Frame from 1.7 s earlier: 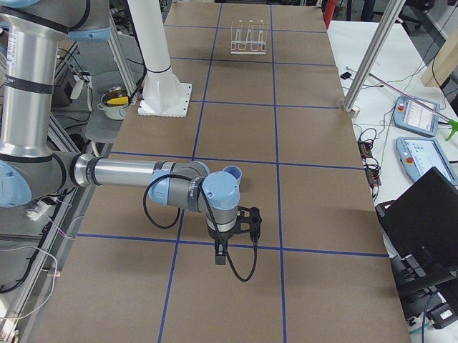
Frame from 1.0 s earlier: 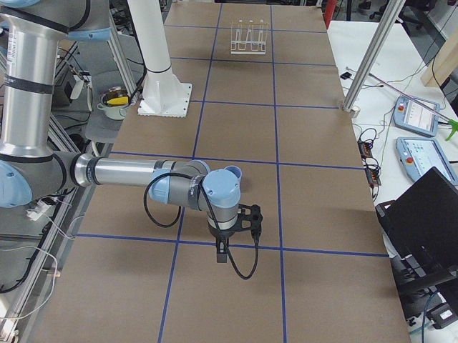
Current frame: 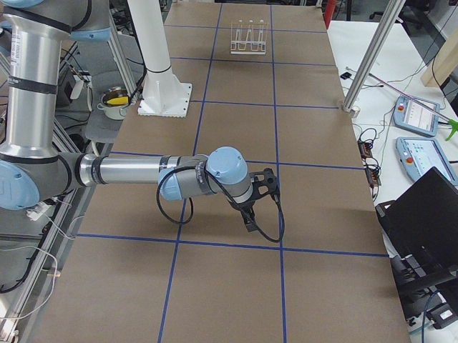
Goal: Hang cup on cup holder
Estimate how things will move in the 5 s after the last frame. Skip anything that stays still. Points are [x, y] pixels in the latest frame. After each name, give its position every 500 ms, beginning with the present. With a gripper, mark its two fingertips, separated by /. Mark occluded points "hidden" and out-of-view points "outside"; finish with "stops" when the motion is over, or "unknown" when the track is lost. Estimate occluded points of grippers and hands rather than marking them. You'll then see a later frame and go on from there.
light blue cup: hidden hidden [231, 179] [231, 179] [231, 179] [233, 176] [246, 153] [259, 130] [256, 103] [249, 75] [242, 46]
robot's left gripper: outside outside outside outside outside outside outside outside outside [263, 2]/outside [252, 5]/outside
robot's right gripper: [246, 198]/[253, 223] [246, 184]/[252, 207] [238, 177]/[243, 196] [232, 175]/[237, 193] [231, 177]/[235, 190] [232, 182]/[233, 184] [240, 169]/[240, 170] [258, 137]/[258, 137] [263, 99]/[264, 101] [256, 76]/[256, 77] [242, 57]/[243, 58]

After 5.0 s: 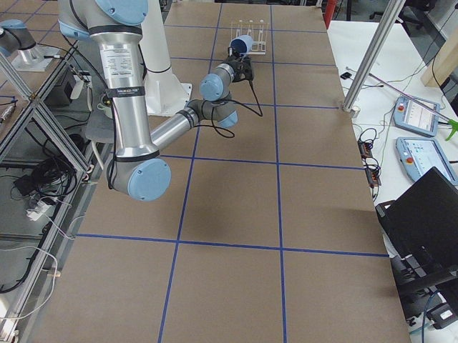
light blue cup: [242, 44] [233, 29] [226, 18] [221, 17] [221, 16] [221, 15] [221, 14] [222, 13] [223, 13] [224, 12] [227, 12]
robot's left gripper: [250, 5]/outside [237, 9]/outside [233, 12]/outside [229, 15]/outside stops
robot's right gripper: [241, 55]/[242, 56] [231, 38]/[231, 39] [225, 31]/[225, 32] [222, 30]/[222, 30] [220, 28]/[220, 28] [221, 26]/[221, 27] [222, 25]/[222, 26] [223, 24]/[223, 25] [225, 24]/[225, 25] [224, 21]/[225, 26] [220, 22]/[225, 40]

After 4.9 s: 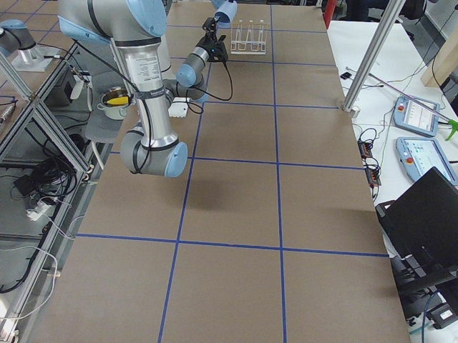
light blue cup: [225, 12] [234, 10] [243, 9] [256, 7] [268, 6] [267, 10] [265, 15] [263, 19] [263, 24] [262, 30] [261, 34]
robot's left gripper: [229, 15]/[231, 3] [235, 10]/outside [246, 8]/outside [261, 5]/outside [270, 1]/outside [271, 0]/[269, 2] [267, 9]/[265, 14] [265, 14]/[262, 19] [264, 18]/[261, 24] [265, 23]/[262, 29] [264, 29]/[261, 34]
robot's right gripper: [220, 19]/[225, 35] [229, 40]/[234, 59] [253, 68]/[256, 88] [275, 102]/[276, 122] [280, 144]/[285, 162] [268, 176]/[277, 196] [259, 184]/[268, 205] stops

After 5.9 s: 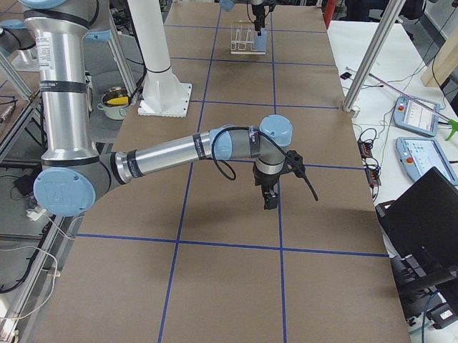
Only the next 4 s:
robot's left gripper: [263, 30]/[259, 37] [267, 18]/[263, 25] outside/[266, 1] outside outside stops
robot's right gripper: [258, 186]/[267, 207] [255, 191]/[263, 213] [251, 197]/[258, 220] [244, 207]/[249, 231] stops

